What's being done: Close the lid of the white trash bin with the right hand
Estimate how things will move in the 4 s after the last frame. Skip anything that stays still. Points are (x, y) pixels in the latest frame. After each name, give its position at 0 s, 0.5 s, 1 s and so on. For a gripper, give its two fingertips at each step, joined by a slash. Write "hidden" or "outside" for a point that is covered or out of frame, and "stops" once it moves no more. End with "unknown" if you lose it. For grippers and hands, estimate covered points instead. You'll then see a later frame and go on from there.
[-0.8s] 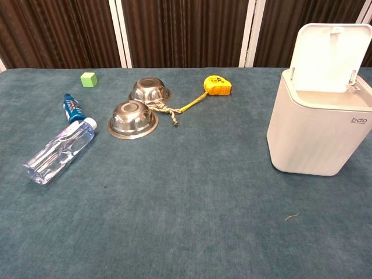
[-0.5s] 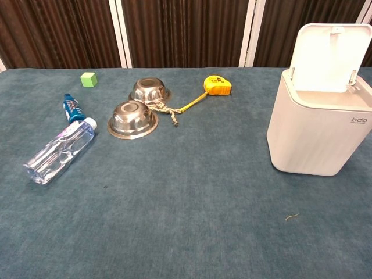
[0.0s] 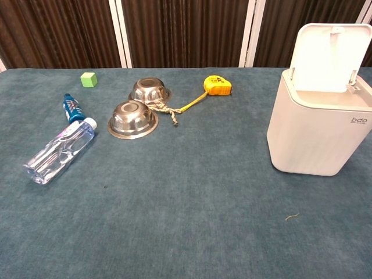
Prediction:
white trash bin lid: (329, 57) (329, 57) (329, 57) (329, 57) (332, 57) (333, 72) (330, 86) stops
right gripper: outside outside (357, 14)/(360, 14) (341, 22)/(344, 22) (343, 27)/(345, 28) (351, 58)/(353, 58) (345, 91)/(347, 92) (338, 96)/(340, 98) outside

